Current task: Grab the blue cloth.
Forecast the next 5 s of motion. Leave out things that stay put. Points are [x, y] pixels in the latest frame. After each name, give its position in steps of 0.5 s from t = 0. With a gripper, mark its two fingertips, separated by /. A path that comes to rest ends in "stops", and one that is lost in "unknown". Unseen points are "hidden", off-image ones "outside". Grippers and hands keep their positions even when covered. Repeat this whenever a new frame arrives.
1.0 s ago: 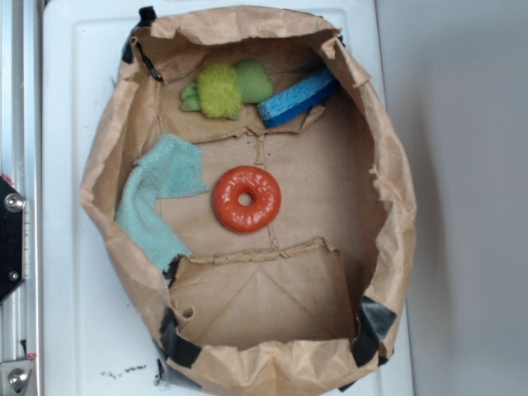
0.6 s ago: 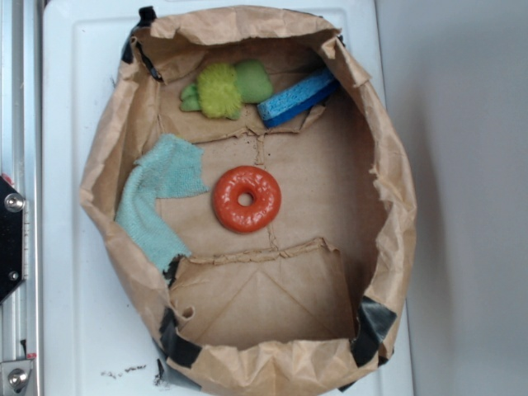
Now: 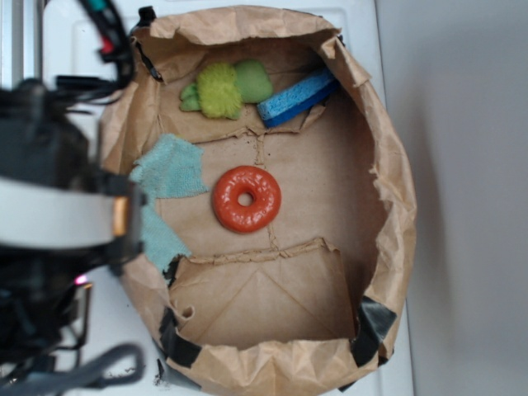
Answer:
black robot gripper: [87, 165]/[78, 276] [183, 143]/[147, 228] [221, 128]/[182, 202] [190, 154]/[153, 219] [188, 156]/[151, 219] [191, 155]/[155, 219] [188, 157]/[154, 222] [183, 159]/[152, 225] stops

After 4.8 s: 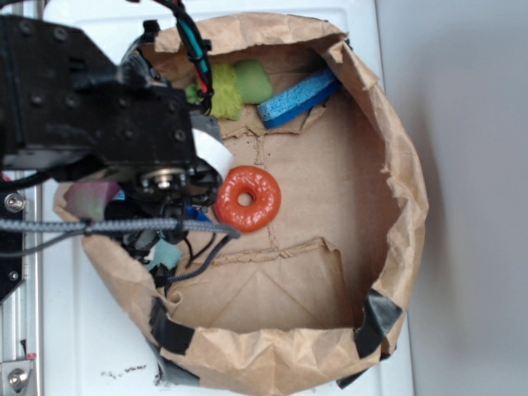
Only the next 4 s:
black robot gripper: [180, 160]/[151, 226] [176, 161]/[149, 227] [167, 160]/[144, 229] [176, 161]/[153, 229] [178, 162]/[159, 229] [178, 169]/[165, 224] [172, 187]/[167, 209] [165, 191]/[162, 211] [179, 189]/[177, 208]

